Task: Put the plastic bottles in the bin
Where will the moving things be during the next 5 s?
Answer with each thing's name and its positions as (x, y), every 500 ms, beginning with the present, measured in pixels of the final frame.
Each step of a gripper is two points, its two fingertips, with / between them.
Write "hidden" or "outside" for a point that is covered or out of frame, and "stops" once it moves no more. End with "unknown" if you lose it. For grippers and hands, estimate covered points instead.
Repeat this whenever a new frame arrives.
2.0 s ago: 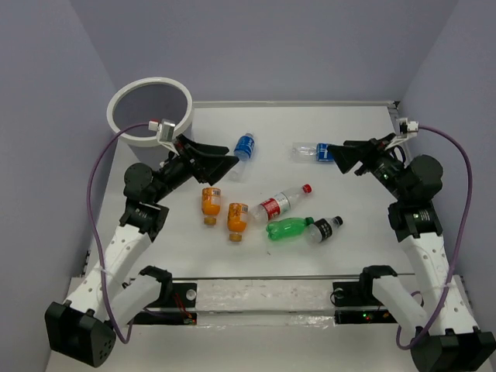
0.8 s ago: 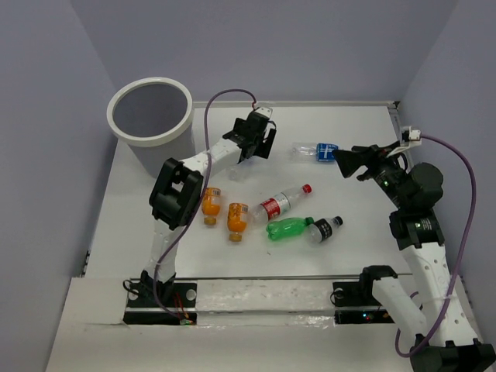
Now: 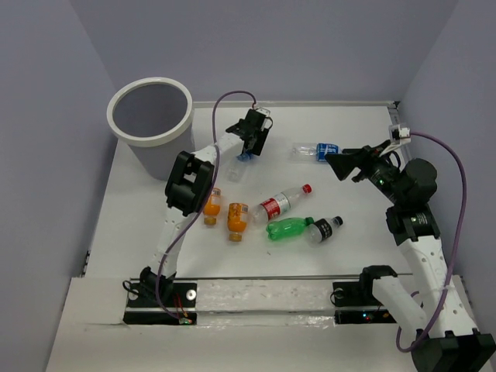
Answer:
clear bottle with blue label: (243, 157) (249, 142) (198, 57) (153, 90) (160, 138) stops
clear bottle with blue label: (317, 153) (317, 153) (317, 153) (317, 153) (317, 153) (317, 153) (317, 153) (317, 153) (315, 158) (312, 155) (242, 81)
robot's left gripper: (240, 144)/(255, 150) (247, 128)/(263, 133) (150, 11)/(178, 6) (126, 64)/(147, 56) (124, 71)/(152, 60) (148, 35)/(179, 30) (225, 110)/(246, 117) (219, 163)/(237, 180) (217, 174)/(235, 194) (206, 170)/(230, 184) (162, 164)/(191, 169)
robot's right gripper: (325, 154)/(341, 150) (323, 155)/(338, 150) (316, 159)/(330, 153) (313, 161)/(326, 154) (305, 161)/(317, 157) (306, 153)/(326, 159) (326, 137)/(344, 155) (332, 146)/(345, 165) (325, 145)/(338, 163) (323, 142)/(334, 154) (248, 50)/(266, 56)

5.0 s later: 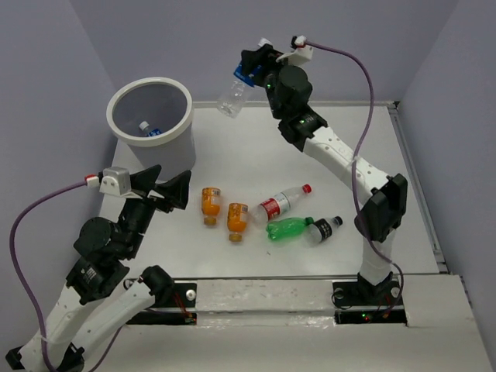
clear bottle with blue label: (243, 81) (198, 73) (187, 85) (163, 129) stops
orange bottle: (211, 205) (211, 205) (211, 205) (211, 205) (211, 205) (211, 205) (210, 199) (194, 140) (149, 80) hidden (146, 137)
robot's left gripper: (162, 164)/(191, 169) (159, 186)/(185, 184) (180, 201)/(201, 196) (190, 208)/(210, 201) (196, 205)/(220, 197) (198, 205)/(222, 199) (198, 197)/(215, 193) (187, 131)/(206, 124) (131, 89)/(158, 74) (123, 104)/(151, 89) (132, 165)/(158, 157)
robot's right gripper: (248, 49)/(266, 56) (197, 44)/(215, 47) (185, 61)/(202, 61) (161, 92)/(185, 84) (192, 91)/(218, 79) (237, 151)/(259, 141) (247, 180)/(266, 171) (251, 190)/(269, 181) (236, 210)/(255, 199) (226, 214)/(248, 205) (220, 214)/(241, 205)

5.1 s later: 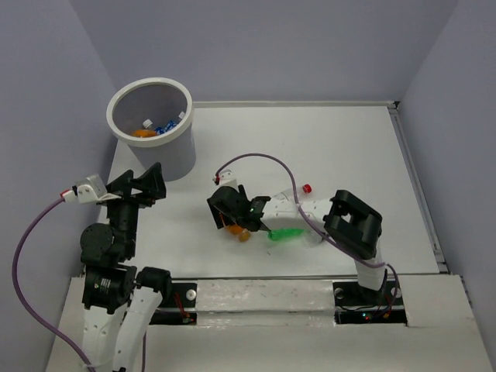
orange bottle: (234, 222) (210, 157) (189, 106) (170, 101) (158, 135) hidden hidden hidden hidden hidden hidden
clear bottle with red label: (280, 204) (280, 204) (280, 204) (280, 204) (280, 204) (280, 204) (280, 204) (280, 204) (273, 194) (214, 134) (135, 59)
robot's left gripper: (132, 168)/(158, 161) (136, 180)/(163, 176) (145, 185)/(172, 185) (154, 187)/(179, 188) (157, 185)/(181, 185) (216, 180)/(238, 184) (274, 175)/(294, 190) (285, 185)/(299, 202) (275, 186)/(285, 198) (241, 90)/(258, 97) (120, 45)/(141, 39)
robot's right gripper: (219, 216)/(237, 208) (193, 165)/(211, 157) (171, 52)/(190, 46) (163, 80)/(177, 77) (158, 85)/(178, 79) (249, 90)/(275, 85) (324, 161)/(349, 163) (326, 169)/(350, 172) (321, 173)/(344, 176) (309, 183)/(332, 185) (286, 205)/(307, 199)

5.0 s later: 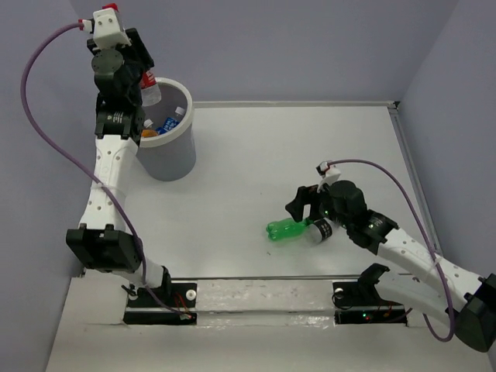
clear bottle with red label: (135, 58) hidden hidden hidden hidden (157, 122) stops
clear bottle with black label: (323, 230) (323, 230) (323, 230) (325, 229) (326, 228) (323, 213) (305, 176) (283, 165) (273, 162) (266, 159) (227, 131)
robot's left gripper: (120, 45)/(141, 40) (122, 72)/(150, 62) (191, 44)/(225, 49) (203, 96)/(230, 110) (209, 143)/(231, 158) (216, 150)/(237, 165) (244, 179)/(258, 190) (261, 177)/(273, 182) (267, 170)/(277, 174) (270, 170)/(275, 172) (247, 160)/(255, 160)
robot's right gripper: (286, 205)/(307, 199) (304, 204)/(329, 207) (323, 215)/(348, 226) (317, 216)/(340, 230) (322, 220)/(340, 233) (326, 212)/(342, 223) (289, 154)/(306, 159) (264, 150)/(279, 149) (256, 153)/(271, 152) (256, 151)/(274, 150) (291, 140)/(311, 139)

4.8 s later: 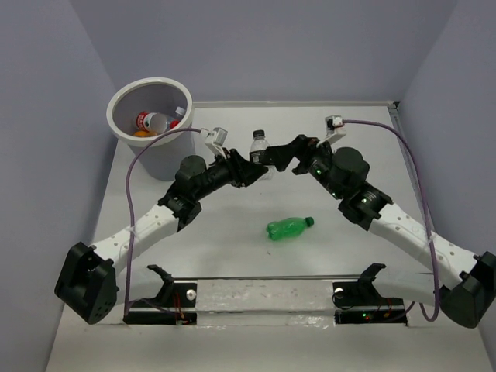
clear bottle with black label: (260, 156) (190, 103) (145, 77) (148, 98) (151, 120) (151, 122) (151, 122) (151, 122) hidden hidden hidden
green bottle: (289, 228) (289, 228) (289, 228) (289, 228) (289, 228) (289, 228) (290, 231) (282, 215) hidden hidden hidden
robot's left gripper: (260, 166)/(266, 167) (209, 105)/(220, 104) (144, 96)/(157, 90) (137, 105)/(162, 95) (227, 114)/(255, 122) (277, 191)/(293, 211) (291, 219)/(301, 237) (285, 214)/(294, 228) (228, 117)/(248, 123) (118, 94)/(138, 85) (114, 102)/(142, 91)
robot's right gripper: (268, 147)/(289, 146) (285, 159)/(306, 156) (281, 180)/(301, 176) (280, 180)/(301, 176) (302, 170)/(325, 170) (343, 164)/(365, 171) (336, 166)/(359, 173) (338, 166)/(361, 172) (325, 170)/(348, 173) (310, 178)/(331, 177) (309, 181)/(330, 181)

